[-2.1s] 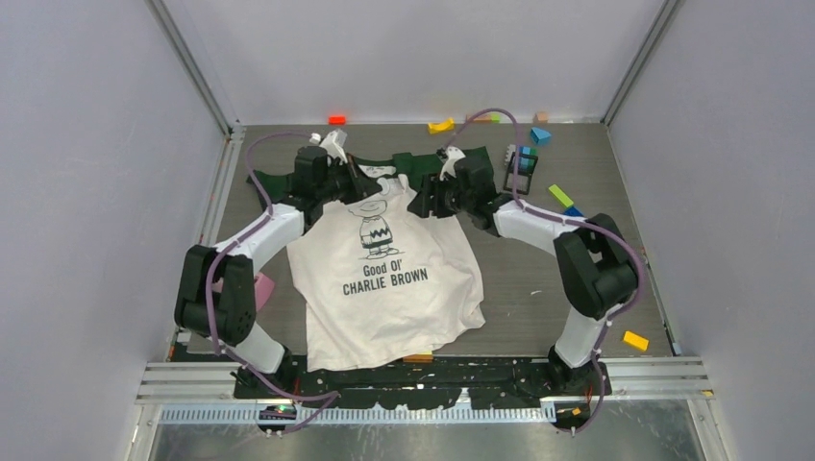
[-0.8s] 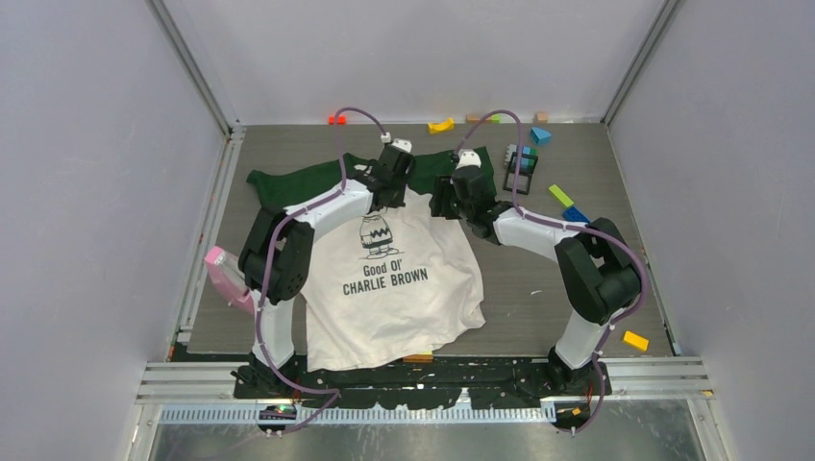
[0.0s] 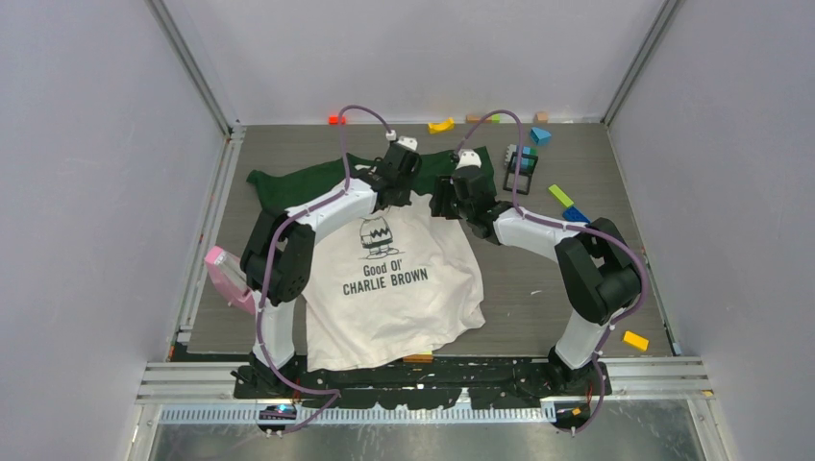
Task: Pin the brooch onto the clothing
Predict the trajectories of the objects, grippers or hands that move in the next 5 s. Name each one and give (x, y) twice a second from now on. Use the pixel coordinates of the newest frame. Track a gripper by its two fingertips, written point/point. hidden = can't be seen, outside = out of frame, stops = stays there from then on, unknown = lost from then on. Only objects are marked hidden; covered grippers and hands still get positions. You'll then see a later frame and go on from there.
white and green Charlie Brown shirt: (382, 261) (385, 260) (385, 258) (387, 257) (388, 256) (388, 255) (388, 257) (388, 266) (387, 276) stops
robot's left gripper: (401, 197)/(402, 197) (418, 189)/(418, 189) (422, 189)/(423, 189) (427, 185)/(428, 185) (429, 186)/(430, 186) (436, 186)/(436, 186) (419, 182)/(420, 182) (401, 191)/(402, 191) (395, 210)/(395, 210) (396, 216)/(396, 216) (401, 221)/(401, 221)
robot's right gripper: (432, 203)/(449, 203) (432, 206)/(450, 205) (434, 206)/(451, 207) (429, 208)/(438, 208) (430, 206)/(431, 206) (431, 204)/(432, 204) (434, 207)/(435, 207) (435, 197)/(450, 195) (426, 208)/(434, 198) (416, 224)/(419, 216) (406, 224)/(408, 217)

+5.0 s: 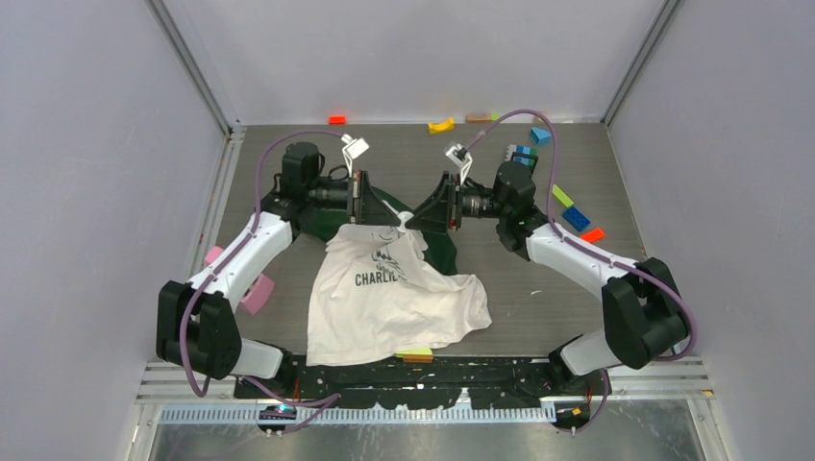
robot's left gripper: (401, 222)/(401, 222) (401, 222)/(401, 222) (401, 220)/(401, 220) (401, 216)/(401, 216) (401, 212)/(401, 212) (400, 211)/(400, 211) (393, 212)/(393, 212) (375, 222)/(392, 225) (347, 211)/(378, 207) (386, 196)/(419, 203) (396, 219)/(398, 219)
robot's right gripper: (406, 224)/(407, 217) (405, 224)/(405, 220) (403, 222)/(403, 220) (406, 216)/(406, 215) (407, 213)/(407, 212) (409, 211)/(409, 210) (420, 198)/(423, 195) (431, 199)/(445, 198) (438, 245)/(458, 246) (443, 254)/(461, 255) (456, 252)/(456, 252)

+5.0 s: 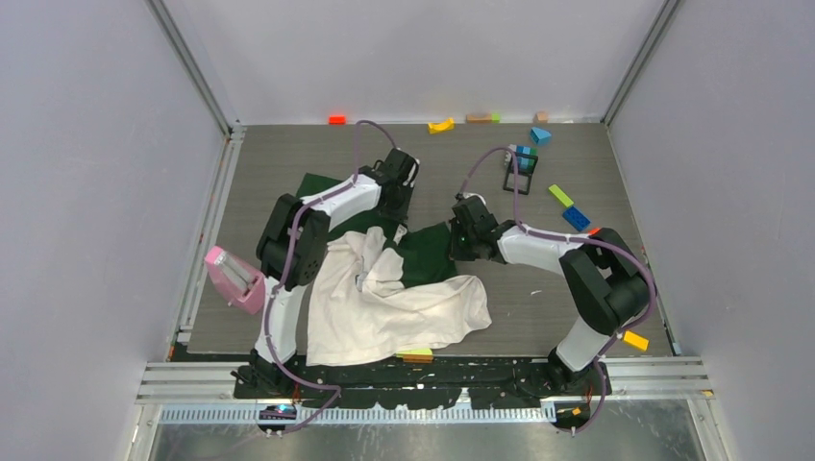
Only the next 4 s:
white and green Charlie Brown shirt: (385, 276) (398, 263) (399, 230) (405, 174) (402, 176) (397, 209) (395, 228) stops
round brown brooch: hidden (414, 219) (422, 185) (426, 171) (435, 153) (425, 169) (418, 182) stops
robot's left gripper: (397, 219)/(400, 220) (321, 195)/(322, 195) (296, 143)/(298, 143) (237, 91)/(240, 92) (238, 68)/(240, 69) (311, 114)/(339, 113) (298, 145)/(333, 140) (239, 159)/(283, 149) (229, 210)/(274, 200)
robot's right gripper: (452, 254)/(452, 254) (541, 192)/(542, 192) (574, 141)/(574, 141) (638, 98)/(638, 99) (645, 77)/(646, 77) (521, 117)/(539, 121) (509, 124)/(541, 130) (552, 134)/(592, 146) (546, 172)/(584, 186)

